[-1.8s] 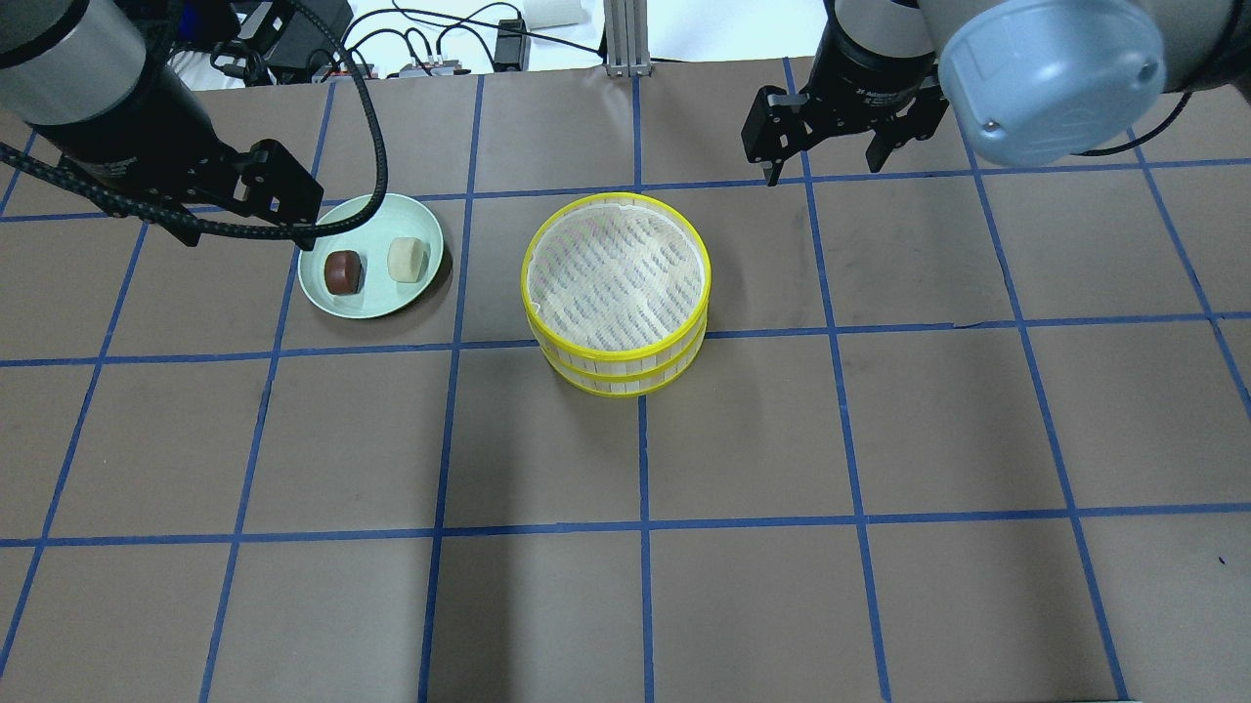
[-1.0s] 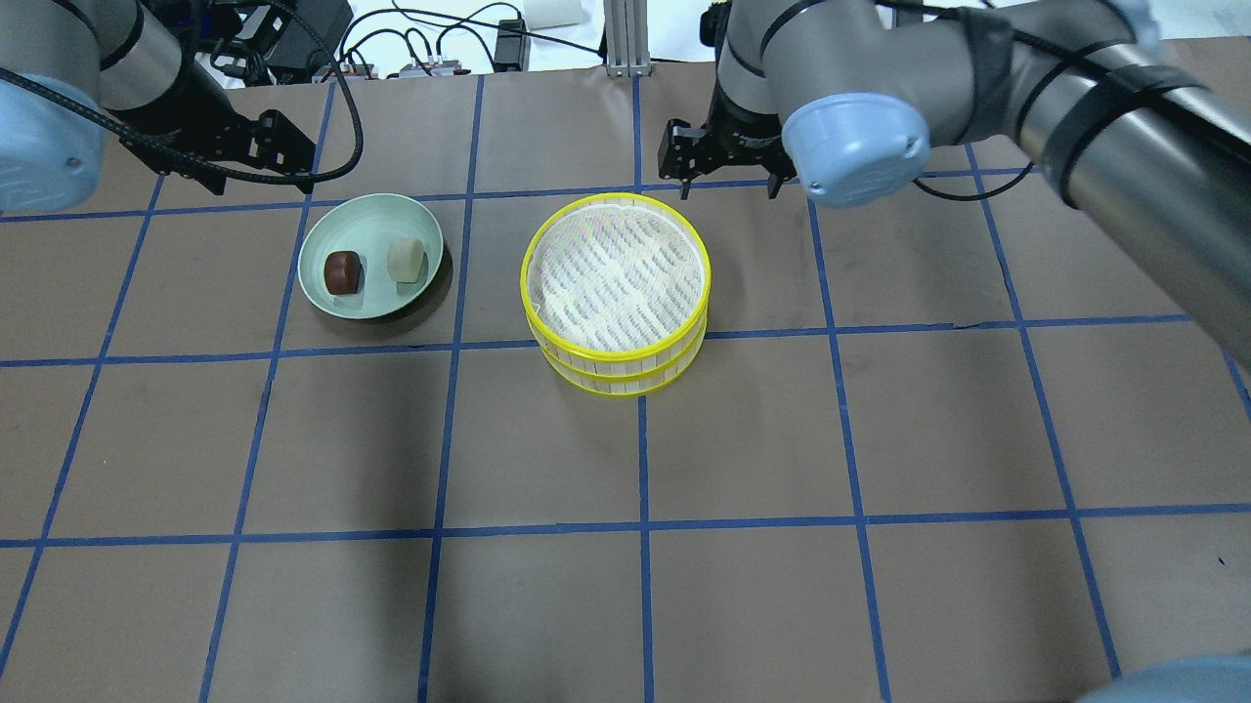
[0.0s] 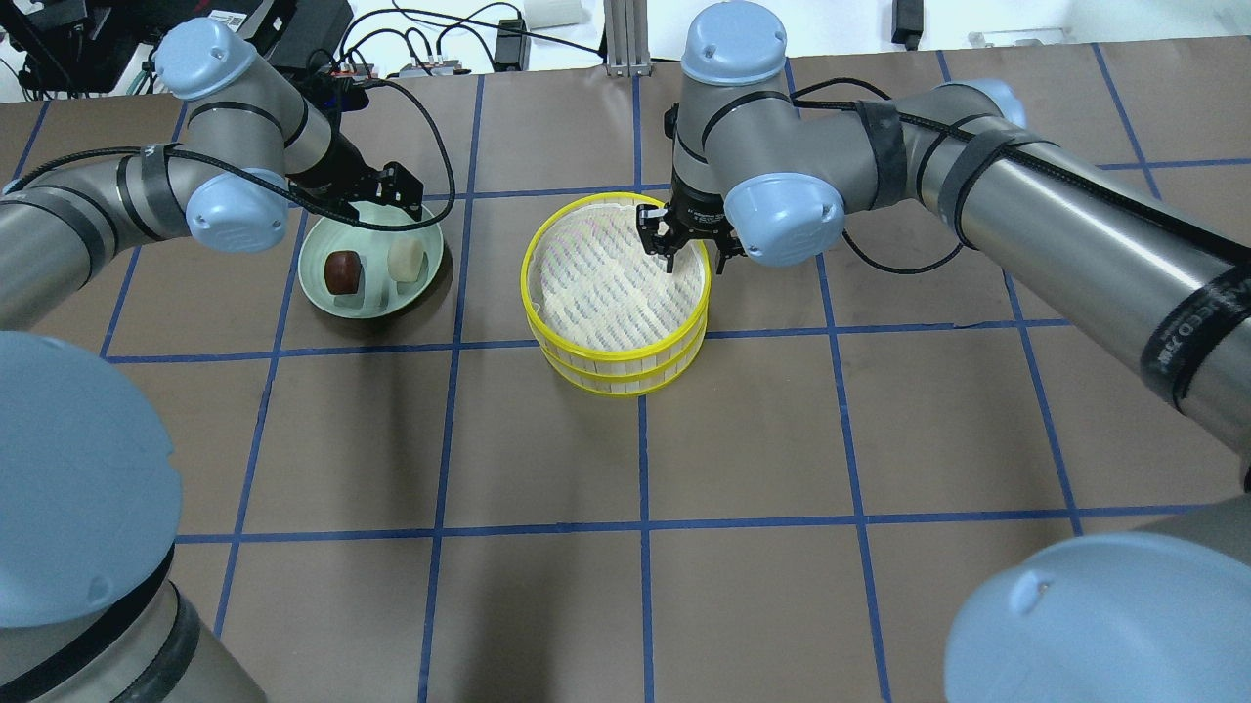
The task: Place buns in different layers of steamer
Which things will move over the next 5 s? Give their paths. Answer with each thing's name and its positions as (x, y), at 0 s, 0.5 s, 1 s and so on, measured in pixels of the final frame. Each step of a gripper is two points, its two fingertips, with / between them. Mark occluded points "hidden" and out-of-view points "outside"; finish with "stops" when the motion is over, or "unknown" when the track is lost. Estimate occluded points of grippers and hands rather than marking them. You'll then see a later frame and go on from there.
white bun: (407, 260) (407, 260) (404, 257) (390, 236) (406, 180) (487, 187) (546, 241) (584, 289) stops
yellow-rimmed steamer tier: (616, 285) (620, 265) (668, 241) (850, 221) (988, 229) (1013, 234) (1013, 234) (1014, 236) (1016, 238) (1010, 239) (984, 241)
robot's left gripper: (363, 223)/(421, 219) (378, 252)/(430, 248) (384, 262)/(422, 260) (390, 242)/(396, 241) (392, 170)/(400, 170) (499, 169)/(506, 169) (557, 254)/(563, 254) (592, 292)/(600, 293) (570, 271)/(624, 274) (553, 251)/(622, 255) (418, 214)/(486, 228)
robot's right gripper: (672, 264)/(717, 266) (698, 262)/(705, 262) (747, 240)/(755, 241) (952, 209)/(960, 210) (1105, 208)/(1114, 207) (1115, 209)/(1123, 208) (1114, 211)/(1123, 209) (1115, 212)/(1124, 211) (1117, 212)/(1126, 211) (1117, 213)/(1126, 211) (1103, 217)/(1112, 216)

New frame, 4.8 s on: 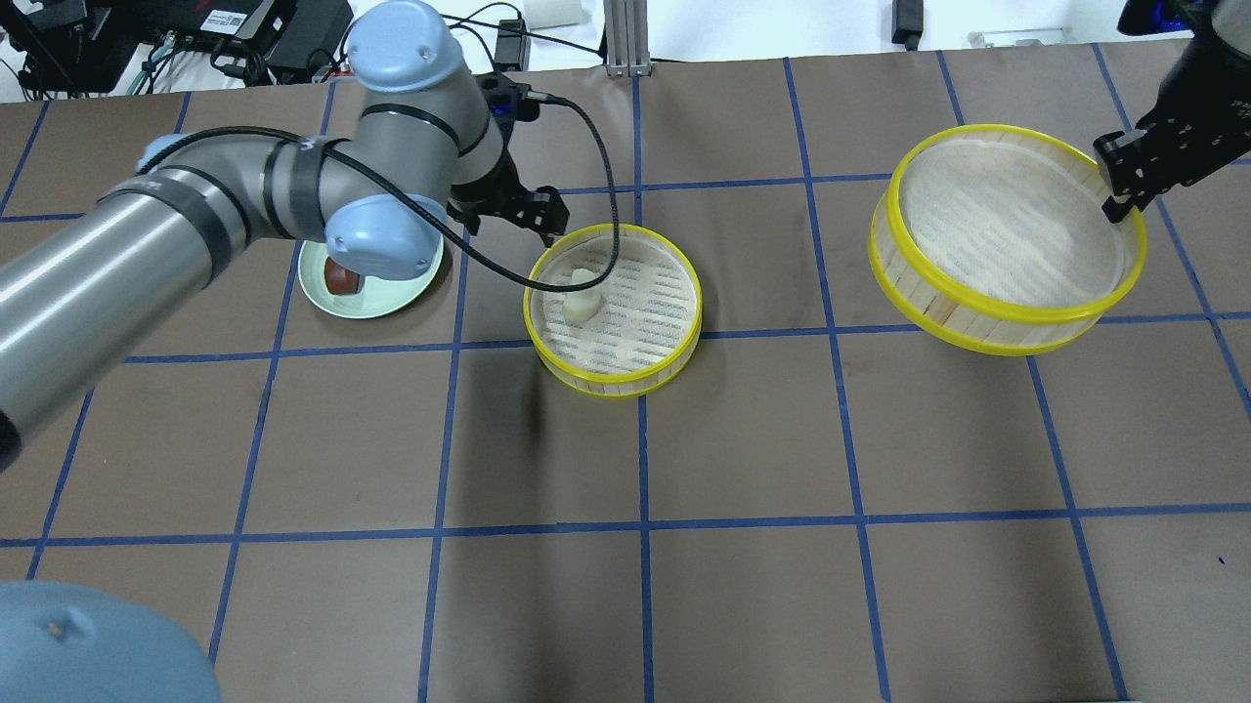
brown bun: (344, 271) (344, 271) (344, 271) (344, 271) (344, 271) (344, 271) (344, 271) (340, 264) (325, 246) (303, 225) (292, 214)
yellow-rimmed steamer tier: (1007, 240) (953, 242) (813, 233) (688, 234) (632, 255) (622, 265) (617, 274) (617, 280) (613, 280) (606, 278) (603, 278)
robot's left gripper: (487, 230)/(556, 240) (330, 202)/(399, 221) (271, 223)/(339, 239) (305, 253)/(363, 259) (313, 258)/(369, 263) (321, 272)/(375, 277) (333, 274)/(365, 278) (334, 258)/(348, 260) (318, 232)/(326, 233) (296, 212)/(304, 213) (294, 211)/(303, 212)
robot's right gripper: (1111, 215)/(1120, 214) (1062, 213)/(1071, 212) (915, 211)/(925, 210) (774, 221)/(782, 220) (723, 247)/(730, 247) (717, 260)/(725, 260) (710, 271)/(717, 272) (709, 277)/(717, 278) (697, 282)/(704, 283) stops

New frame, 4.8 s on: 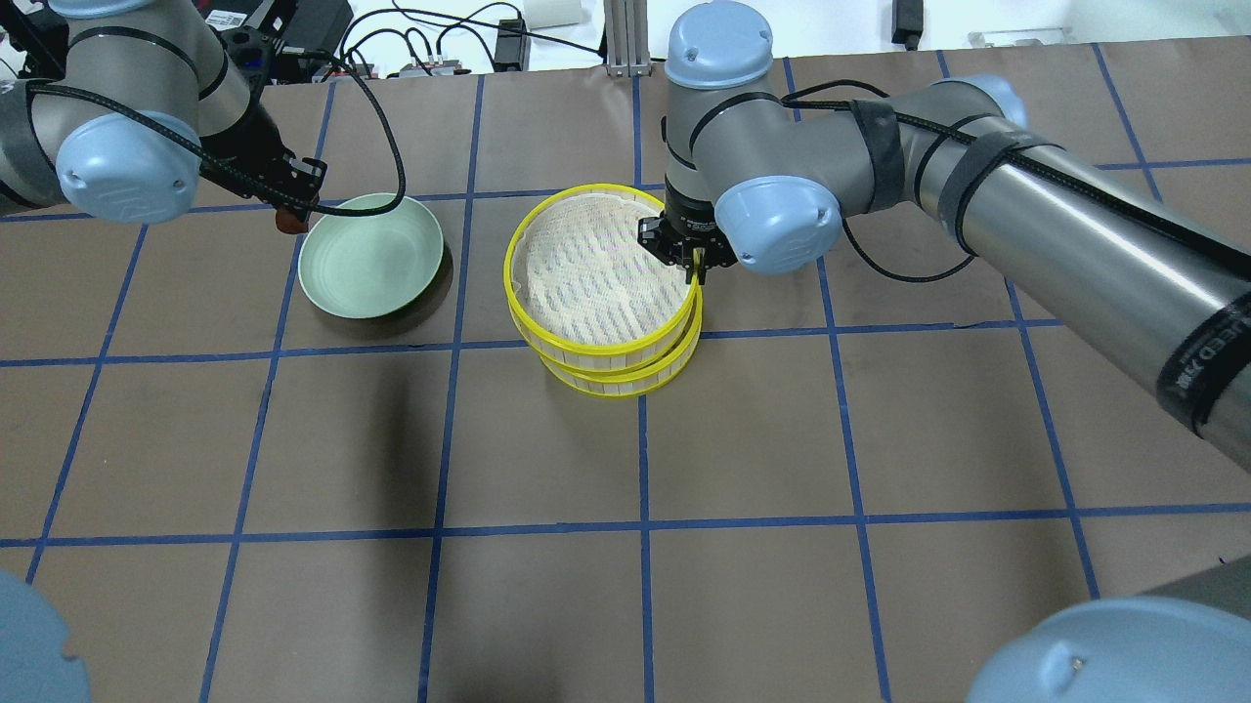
brown bun: (291, 213) (294, 216) (297, 218) (346, 216) (408, 212) (488, 216) (592, 237) (625, 258) (657, 280) (676, 293) (676, 293)
robot's left gripper: (292, 210)/(301, 211) (295, 214)/(304, 215) (299, 216)/(308, 217) (300, 216)/(308, 217) (346, 205)/(354, 206) (498, 212)/(508, 211) (588, 240)/(602, 238) (570, 251)/(633, 239) (555, 240)/(630, 229) (426, 207)/(503, 209) (287, 188)/(376, 190)
robot's right gripper: (695, 274)/(703, 274) (699, 277)/(707, 277) (699, 278)/(709, 279) (680, 271)/(725, 273) (761, 211)/(846, 217) (902, 192)/(1010, 178) (890, 197)/(998, 183) stops

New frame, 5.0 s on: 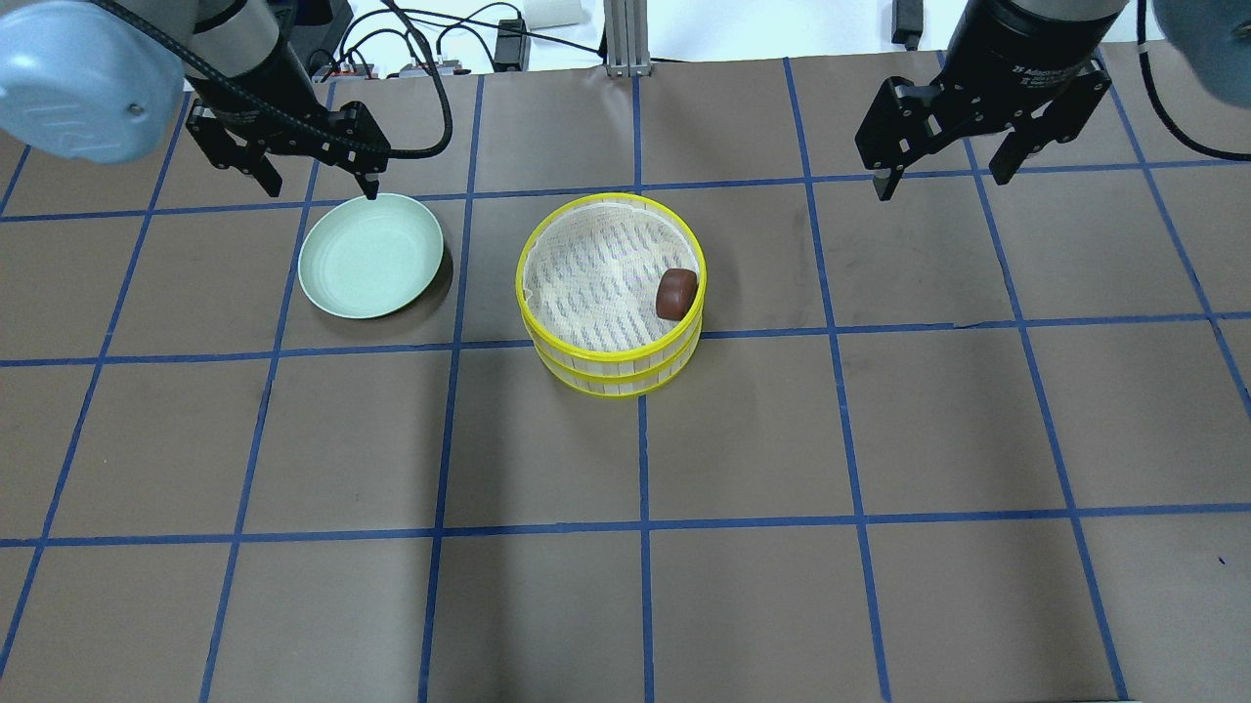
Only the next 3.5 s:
robot's left gripper: (283, 188)/(372, 190) (241, 202)/(342, 197) (238, 207)/(341, 199) (238, 206)/(341, 197) (237, 205)/(340, 197) (239, 207)/(342, 200) stops
robot's right gripper: (883, 191)/(990, 178) (884, 191)/(990, 177) (883, 182)/(989, 168) (881, 179)/(986, 165) (866, 192)/(969, 182) (875, 184)/(978, 171) (881, 164)/(984, 148) (882, 161)/(985, 144)

